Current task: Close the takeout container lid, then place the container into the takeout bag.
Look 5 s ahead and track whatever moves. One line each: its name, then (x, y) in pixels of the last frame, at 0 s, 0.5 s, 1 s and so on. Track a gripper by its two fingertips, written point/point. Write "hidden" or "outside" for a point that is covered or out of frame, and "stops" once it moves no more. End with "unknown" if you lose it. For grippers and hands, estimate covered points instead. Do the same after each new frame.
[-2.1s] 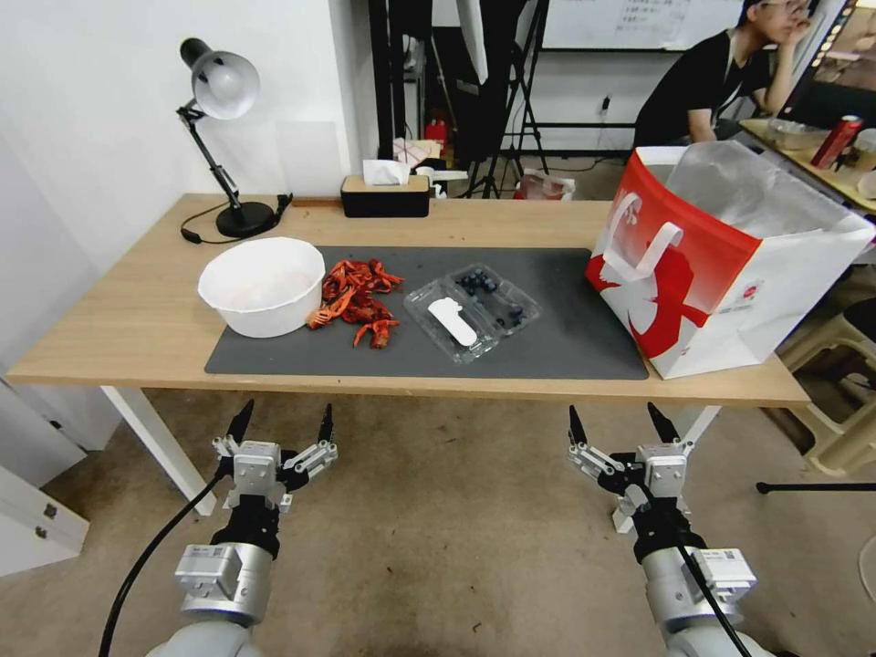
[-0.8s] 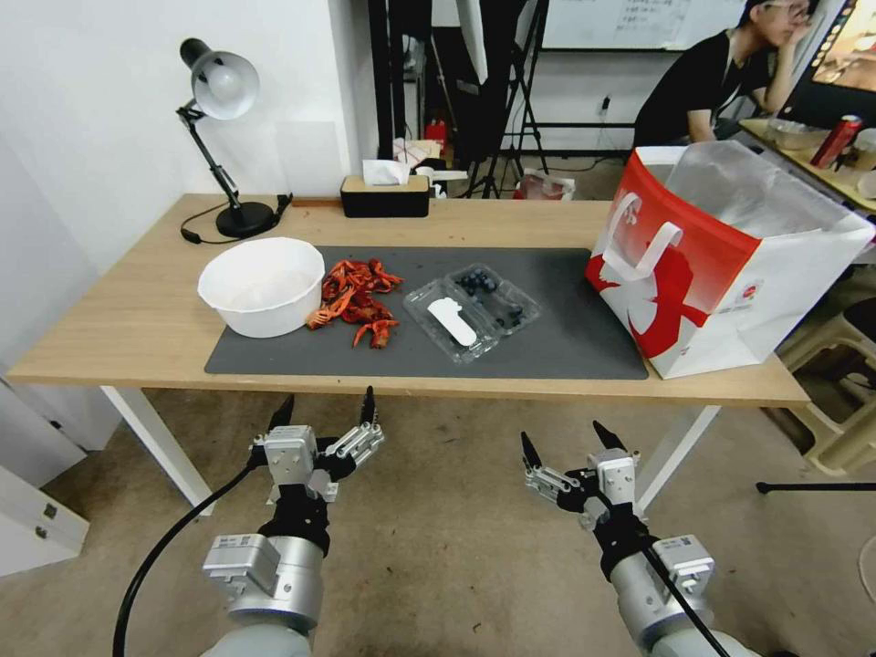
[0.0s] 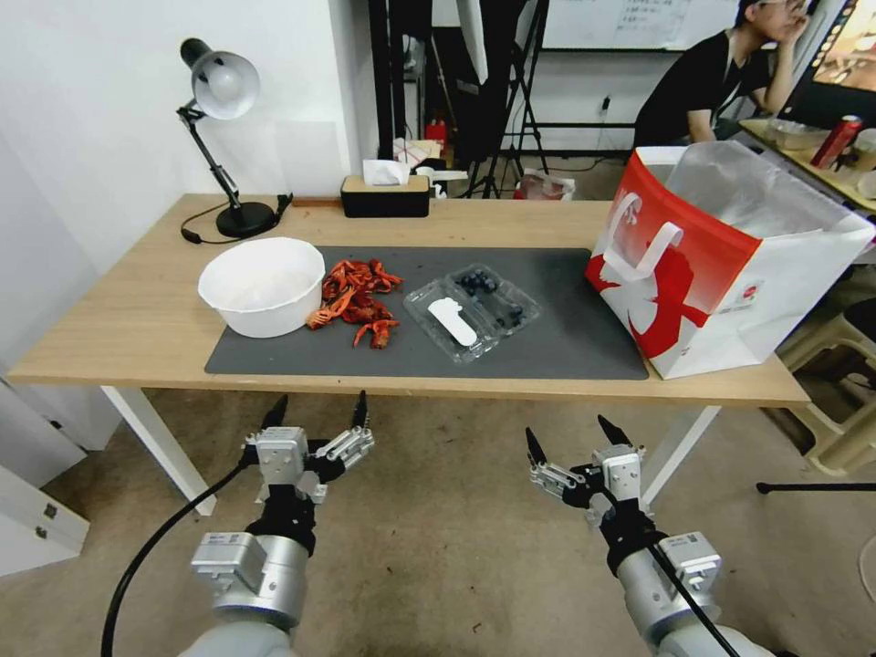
robot's left gripper: (285, 397)/(360, 393) (288, 403)/(360, 404) (288, 411)/(357, 412) (281, 416)/(350, 416) (275, 416)/(344, 417) (279, 420)/(347, 420) stops
robot's right gripper: (598, 418)/(528, 430) (598, 405)/(530, 419) (589, 356)/(530, 367) (580, 287)/(527, 294) (568, 262)/(515, 274) (562, 269)/(513, 287) (551, 276)/(505, 292) (552, 280)/(507, 296) (556, 289)/(511, 302) (565, 292)/(519, 306) (582, 293)/(531, 306)

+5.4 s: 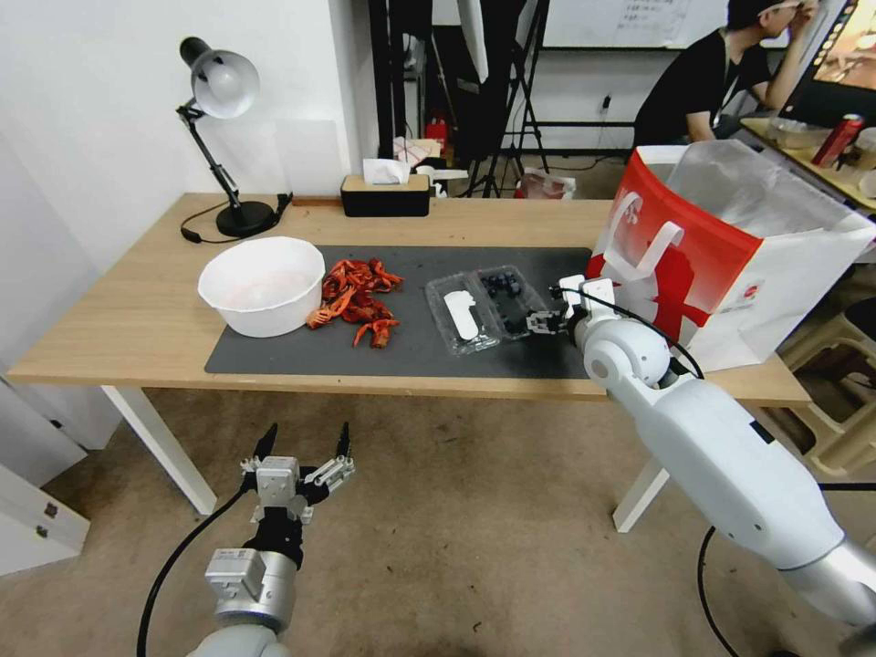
robot's left gripper: (279, 426)/(347, 425) (276, 425)/(344, 423) (286, 423)/(353, 421) (310, 418)/(375, 417) (360, 385)/(411, 366) (423, 368)/(459, 340) (485, 344)/(525, 309) (503, 349)/(545, 314) (504, 353)/(544, 318) (499, 353)/(536, 317) (492, 350)/(528, 314)
robot's right gripper: (582, 301)/(530, 311) (583, 305)/(530, 313) (579, 294)/(523, 308) (637, 353)/(577, 365) (623, 388)/(564, 401) (635, 402)/(574, 417) (640, 409)/(578, 422) (642, 413)/(580, 425) (642, 413)/(580, 425) (641, 412)/(579, 424) (635, 413)/(574, 425)

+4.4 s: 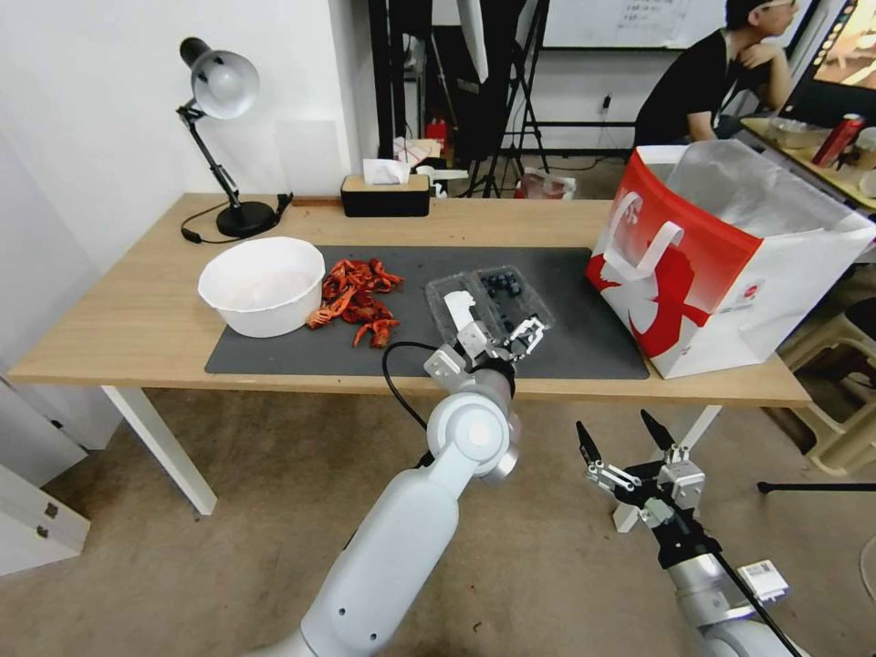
clear plastic takeout container: (489, 309) (489, 309) (489, 303) (493, 296) (498, 291) (502, 288) (505, 286) stops
robot's left gripper: (500, 353)/(538, 317) (494, 351)/(530, 315) (487, 344)/(520, 306) (484, 326)/(515, 286) (478, 301)/(507, 260) (482, 288)/(512, 249) (490, 280)/(524, 250) (508, 272)/(545, 247) (522, 277)/(553, 256) (521, 290)/(531, 283) (516, 302)/(517, 302)
robot's right gripper: (641, 412)/(579, 424) (636, 412)/(575, 425) (632, 414)/(571, 426) (630, 414)/(568, 427) (628, 414)/(567, 427) (630, 416)/(568, 429) (631, 417)/(569, 430) (631, 419)/(569, 432) (629, 421)/(567, 433) (622, 425)/(561, 439) (616, 406)/(557, 419)

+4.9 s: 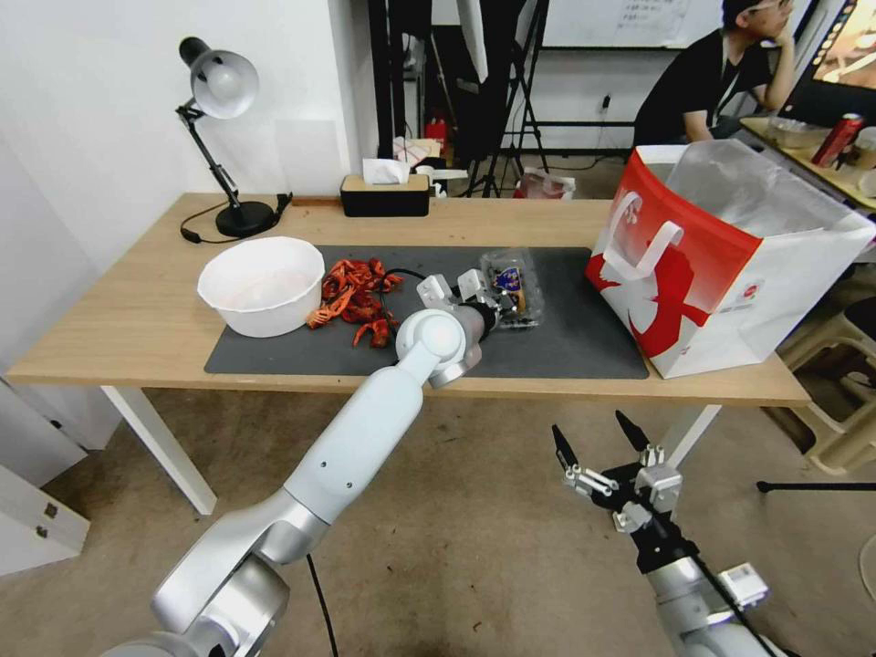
robot's right gripper: (616, 414)/(555, 428) (644, 336)/(620, 314) (596, 293)/(577, 256) (588, 278)/(556, 246) (558, 277)/(526, 251) (552, 280)/(521, 257) (558, 290)/(523, 269) (548, 297)/(513, 275) (539, 299)/(506, 277) (531, 299)/(501, 278) (519, 298)/(507, 290)

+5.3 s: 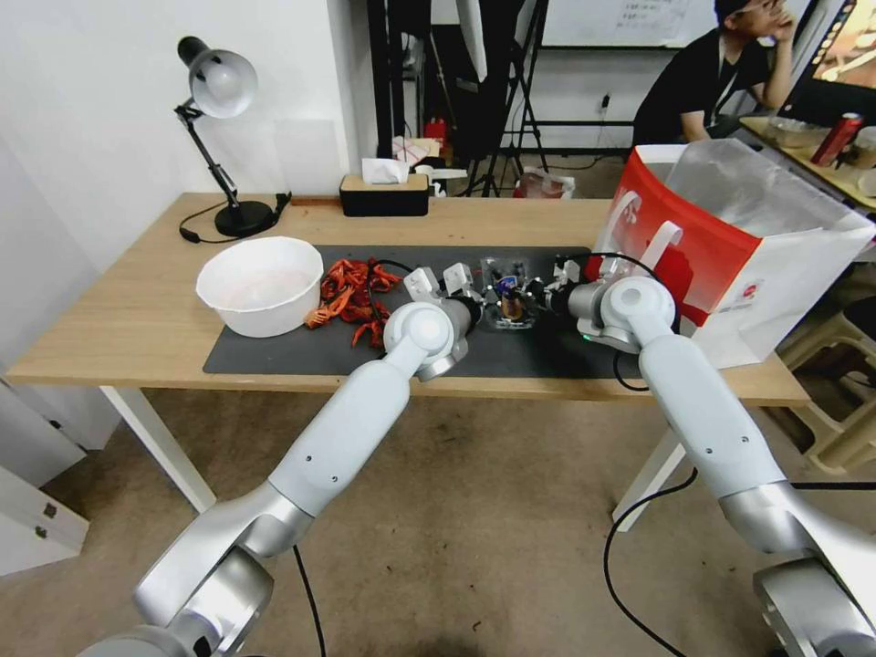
clear plastic takeout container: (508, 293) (512, 293) (516, 284) (511, 264) (538, 212) (579, 140) (773, 68) (756, 160) (725, 208) hidden hidden
robot's left gripper: (502, 294)/(502, 294) (484, 265)/(485, 265) (379, 270)/(380, 269) (297, 320)/(333, 329) (257, 403)/(320, 412) (258, 417)/(320, 423) (253, 412)/(315, 415) (257, 403)/(319, 406) (250, 397)/(313, 399) (257, 394)/(320, 397) (251, 401)/(313, 402)
robot's right gripper: (512, 296)/(512, 296) (520, 289)/(520, 289) (521, 277)/(521, 277) (516, 253)/(516, 253) (516, 241)/(516, 241) (623, 115)/(623, 115) (804, 68)/(803, 68) (765, 168)/(759, 168) (781, 174)/(730, 171) (721, 164)/(647, 173) (677, 311)/(608, 321)

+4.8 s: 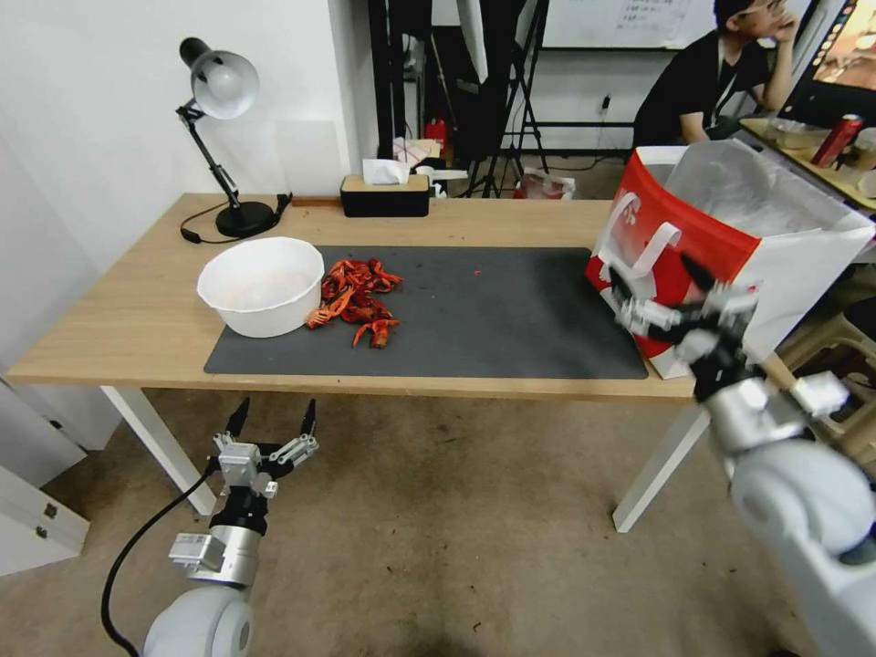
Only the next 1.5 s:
robot's right gripper: (682, 258)/(613, 270) (670, 377)/(603, 384) (671, 406)/(606, 407) (667, 409)/(603, 409)

